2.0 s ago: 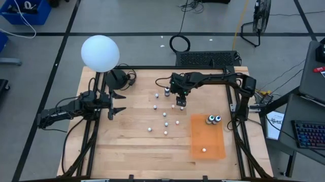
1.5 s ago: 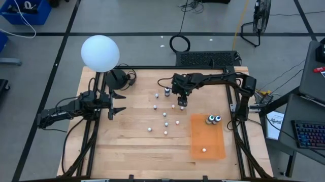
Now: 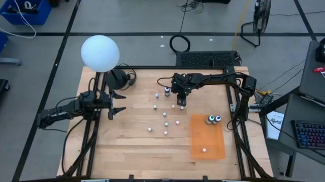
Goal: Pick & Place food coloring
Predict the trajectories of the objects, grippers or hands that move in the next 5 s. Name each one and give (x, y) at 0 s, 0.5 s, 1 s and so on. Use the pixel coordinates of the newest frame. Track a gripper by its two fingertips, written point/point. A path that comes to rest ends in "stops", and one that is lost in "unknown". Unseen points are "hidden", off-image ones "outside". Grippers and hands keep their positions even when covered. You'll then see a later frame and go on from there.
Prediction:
robot's right gripper: (177, 98)/(178, 95) (178, 98)/(178, 95) (179, 99)/(179, 96) (178, 99)/(178, 96) (178, 99)/(178, 96) (178, 98)/(178, 96) (177, 103)/(177, 101) (199, 125)/(199, 123) (212, 134)/(212, 132) (211, 131)/(211, 129) (210, 132)/(210, 130)

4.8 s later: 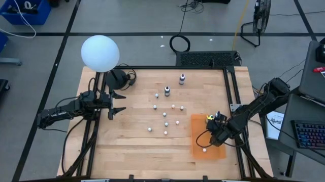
robot's right gripper: (211, 131)/(211, 129) (210, 132)/(210, 130) (209, 134)/(211, 130) (208, 135)/(210, 130) (208, 131)/(209, 125) (214, 116)/(215, 111) (215, 107)/(217, 105) (217, 105)/(217, 105) (222, 112)/(226, 106) (218, 116)/(222, 109) (218, 118)/(222, 112)

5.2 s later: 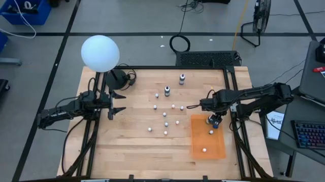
orange plastic tray: (208, 136) (209, 136) (215, 134) stops
green food coloring bottle: (210, 119) (209, 120) (209, 123) (209, 128) stops
blue food coloring bottle: (217, 120) (217, 120) (220, 119) (218, 117) hidden hidden hidden hidden hidden (209, 115) (209, 115)
small white cap: (211, 132) (213, 132) (221, 131) (221, 129) stops
small white cap: (204, 150) (205, 149) (209, 146) stops
robot's right gripper: (218, 119)/(221, 113) (217, 118)/(219, 113) (218, 117)/(219, 114) (213, 113)/(214, 110) (202, 112)/(203, 109) (201, 115)/(203, 110) (198, 115)/(200, 108) (188, 111)/(189, 104) (182, 109)/(183, 103) (180, 110)/(181, 104) (180, 110)/(181, 105)

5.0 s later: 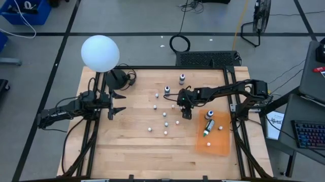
green food coloring bottle: (209, 128) (209, 128) (209, 128) (209, 128) (209, 128) (209, 128) (207, 129) (205, 132) stops
robot's right gripper: (180, 110)/(181, 105) (180, 109)/(180, 106) (183, 113)/(183, 112) (204, 131)/(204, 129) (217, 124)/(217, 122) (219, 117)/(219, 116) (214, 119)/(214, 118) (203, 121)/(204, 120) (201, 122)/(202, 120) (199, 124)/(201, 119) (194, 123)/(195, 119)

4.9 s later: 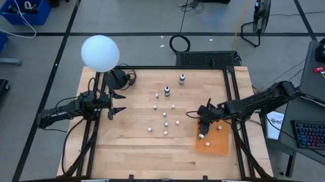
robot's right gripper: (197, 123)/(198, 119) (189, 121)/(189, 117) (182, 117)/(182, 113) (177, 125)/(175, 119) (177, 124)/(176, 118) (177, 125)/(177, 119) (176, 124)/(176, 119) (176, 124)/(176, 120) (179, 124)/(179, 123) (205, 134)/(205, 133) (210, 134)/(210, 132)

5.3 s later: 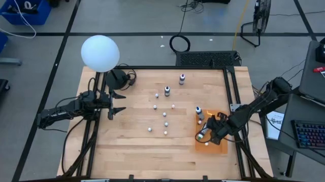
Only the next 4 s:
robot's right gripper: (211, 130)/(212, 129) (209, 133)/(211, 129) (208, 134)/(210, 128) (189, 122)/(188, 115) (175, 108)/(175, 101) (173, 109)/(173, 103) stops

